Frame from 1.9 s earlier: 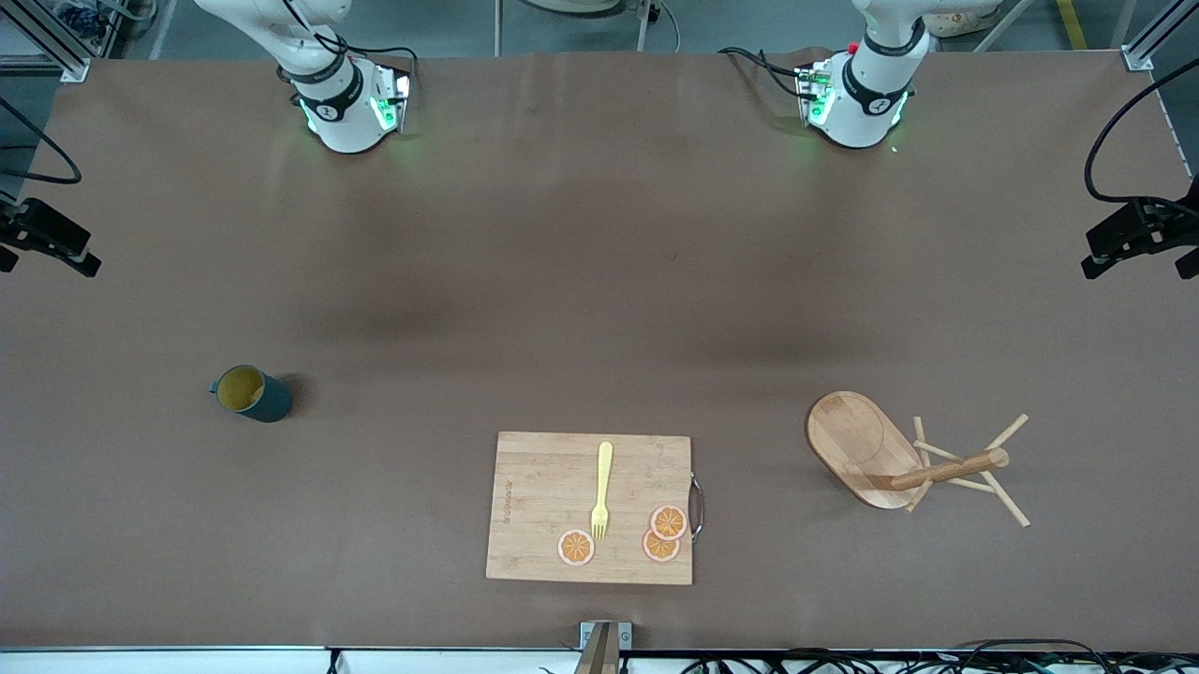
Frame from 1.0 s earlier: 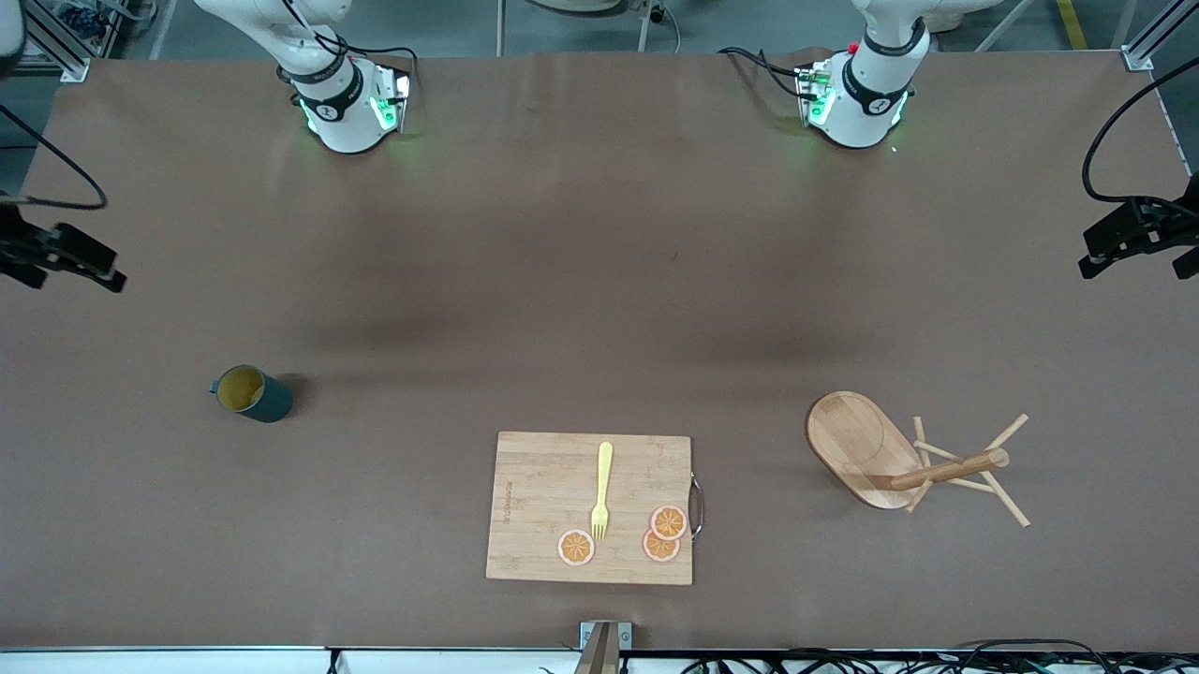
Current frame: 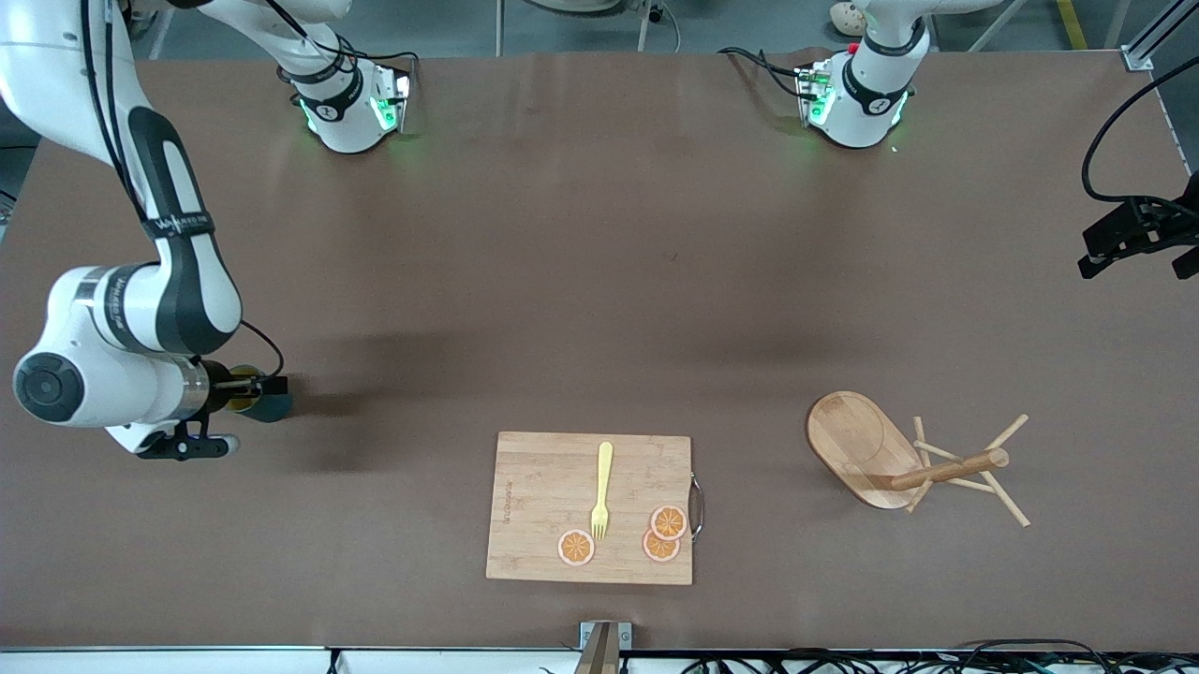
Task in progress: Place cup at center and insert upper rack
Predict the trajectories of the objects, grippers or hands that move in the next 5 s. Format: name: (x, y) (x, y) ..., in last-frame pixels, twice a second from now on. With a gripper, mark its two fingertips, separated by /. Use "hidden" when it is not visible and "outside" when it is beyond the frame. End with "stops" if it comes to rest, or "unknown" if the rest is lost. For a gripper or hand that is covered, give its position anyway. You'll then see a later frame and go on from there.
teal mug with yellow interior: (253, 393) (254, 394) (262, 396) (282, 400) hidden (588, 331) (606, 321) (622, 303) (628, 295) stops
robot's left gripper: (1087, 271)/(1175, 271) (1086, 271)/(1174, 271) (1086, 271)/(1174, 271) (1086, 271)/(1174, 271) (1086, 271)/(1174, 271) (1085, 271)/(1173, 272) (1083, 271)/(1170, 272) (1076, 271)/(1160, 273) (1071, 272)/(1155, 274) (1065, 275)/(1147, 278) (967, 273)/(1040, 276)
robot's right gripper: (226, 386)/(280, 384) (248, 393)/(293, 393) (273, 391)/(283, 391) (287, 399)/(290, 399) (418, 353)/(422, 353) (570, 324)/(573, 324) (633, 298)/(636, 298) (636, 283)/(639, 282) (642, 278)/(647, 276) (628, 269)/(660, 256) (461, 304)/(531, 299)

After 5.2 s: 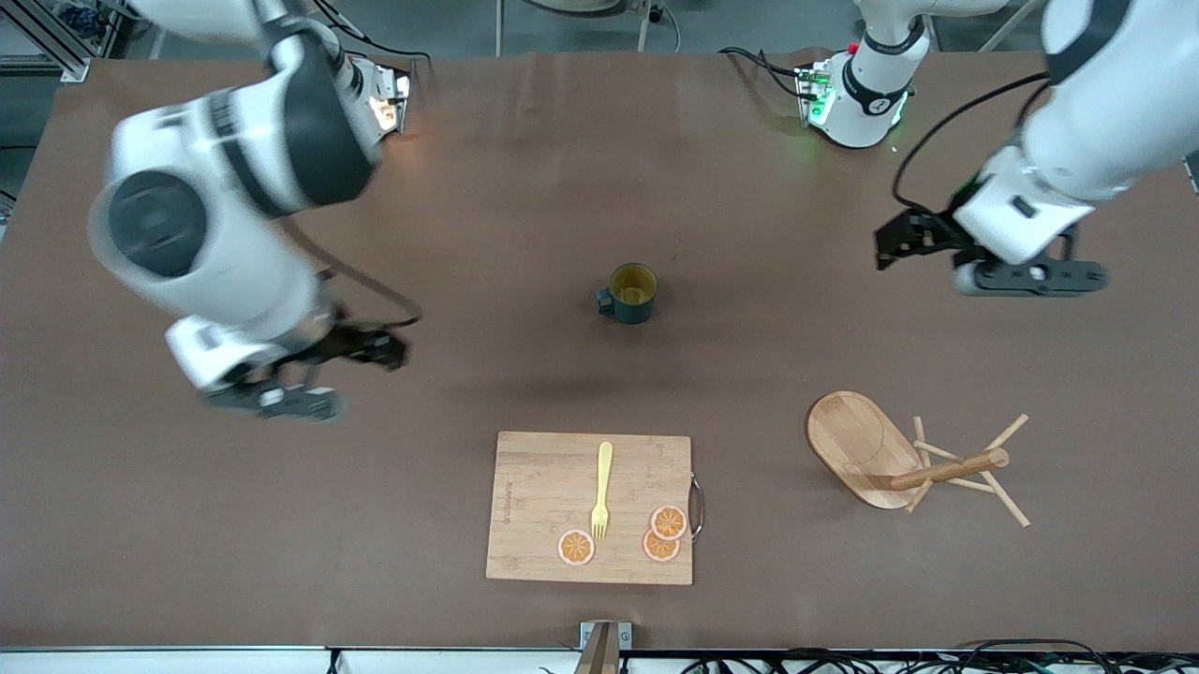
robot's left gripper: (880, 262)/(950, 263) (737, 229)/(804, 226) (615, 201)/(676, 193) (555, 203)/(609, 191) (555, 221)/(604, 207) (566, 237)/(610, 220) (557, 255)/(600, 237) (555, 269)/(599, 249) (554, 291)/(599, 271) (553, 298)/(597, 278) (562, 300)/(603, 280)
robot's right gripper: (313, 354)/(383, 364) (87, 371)/(155, 392) outside/(39, 335) outside/(55, 320) (9, 282)/(88, 287) (18, 285)/(95, 291) (6, 289)/(85, 294) outside/(79, 281) stops

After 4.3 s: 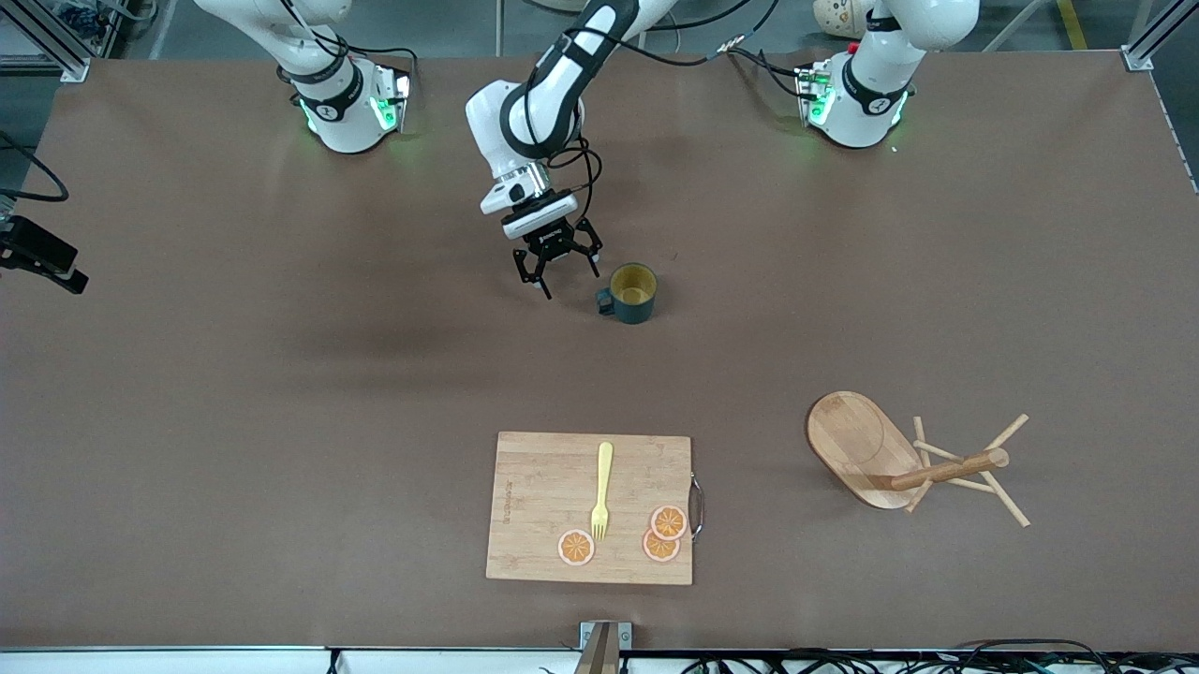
robot's left gripper: (552, 297)/(596, 277) (560, 299)/(601, 279) (563, 304)/(600, 286) (562, 306)/(599, 289) (564, 307)/(601, 290) (569, 314)/(606, 296) (568, 319)/(605, 302) (572, 323)/(602, 310) (576, 327)/(603, 314) (584, 326)/(598, 320) (586, 325)/(589, 324)

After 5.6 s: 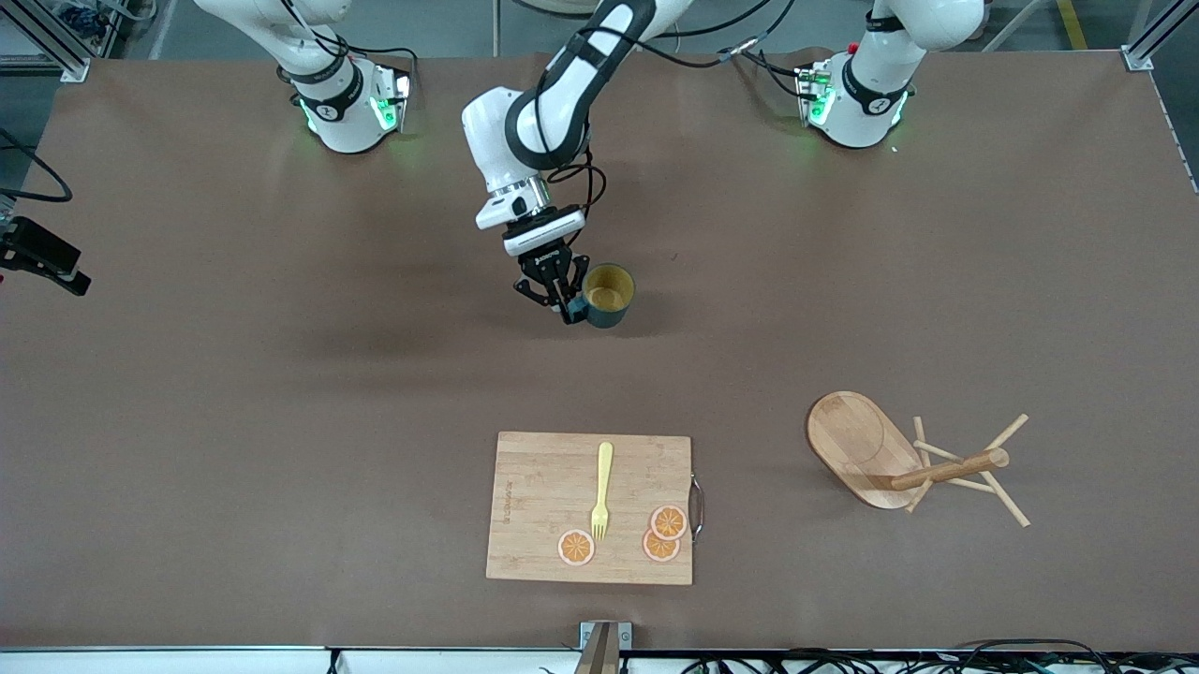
teal mug with yellow interior: (605, 296) (659, 302) (759, 318) (827, 342) (863, 354) (878, 364) (893, 375) (911, 404) (890, 407) (888, 409) (896, 423)
robot's left gripper: (570, 323)/(573, 321) (604, 332)/(608, 330) (701, 337)/(704, 335) (771, 359)/(774, 357) (830, 368)/(832, 365) (871, 363)/(872, 361) (871, 387)/(871, 384) (899, 421)/(898, 419) (873, 423)/(873, 421) (876, 427)/(876, 425) (887, 441)/(887, 439)

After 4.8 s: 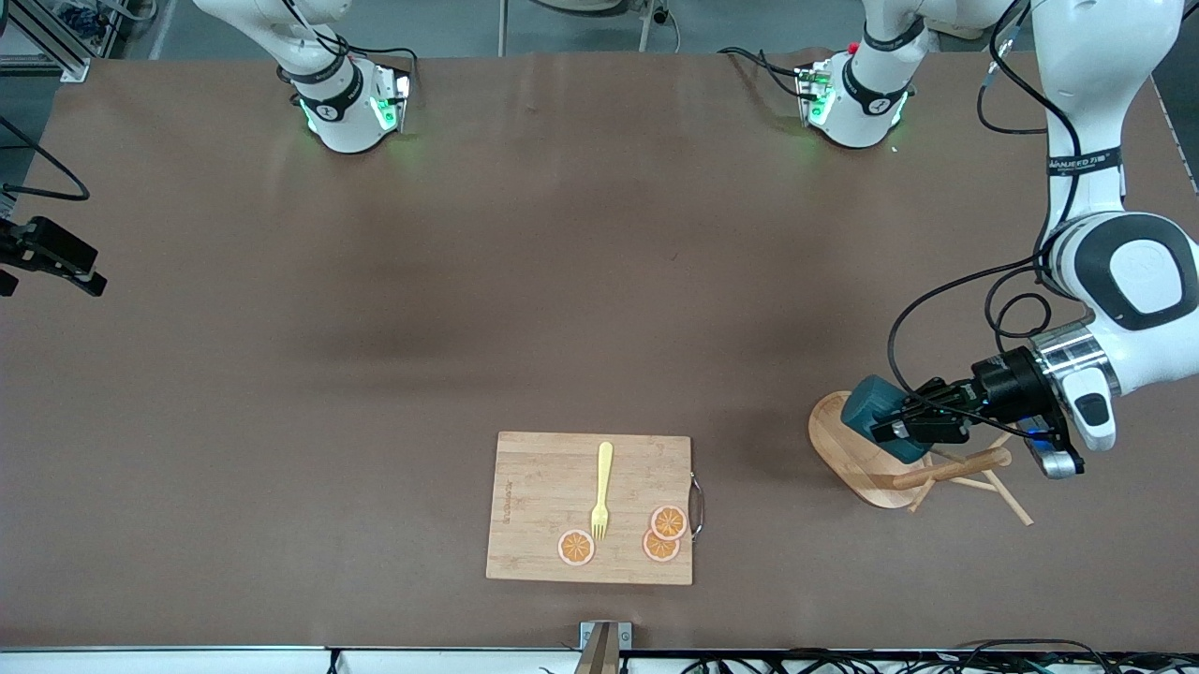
teal mug with yellow interior: (888, 417) (912, 432) (925, 440) (919, 442) stops
robot's left gripper: (875, 436)/(874, 433) (901, 450)/(900, 448) (917, 459)/(916, 457) (926, 468)/(920, 452) (950, 479)/(937, 446) (964, 435)/(971, 406) (1028, 337)/(1077, 318) (1127, 269)/(1197, 265) (1103, 262)/(1187, 263) (1118, 251)/outside (1114, 250)/outside

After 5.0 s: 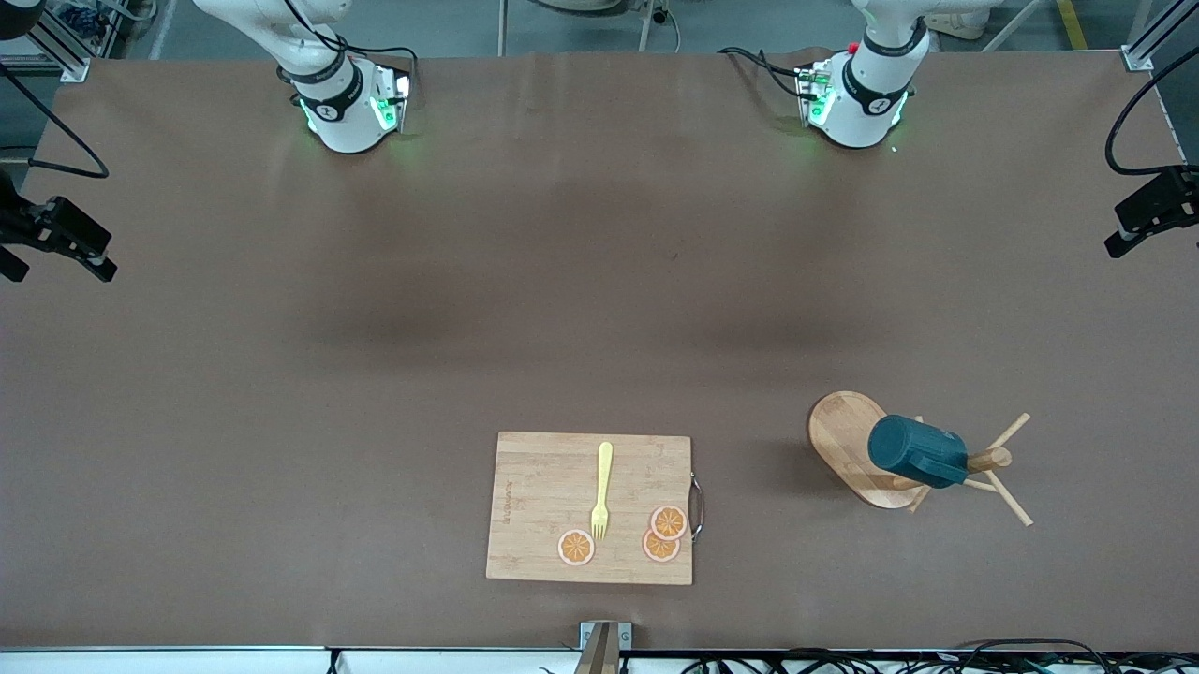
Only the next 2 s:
robot's left gripper: (1114, 250)/outside (1118, 248)/outside (1113, 246)/outside (1080, 247)/(1164, 246) (1080, 247)/(1163, 247)

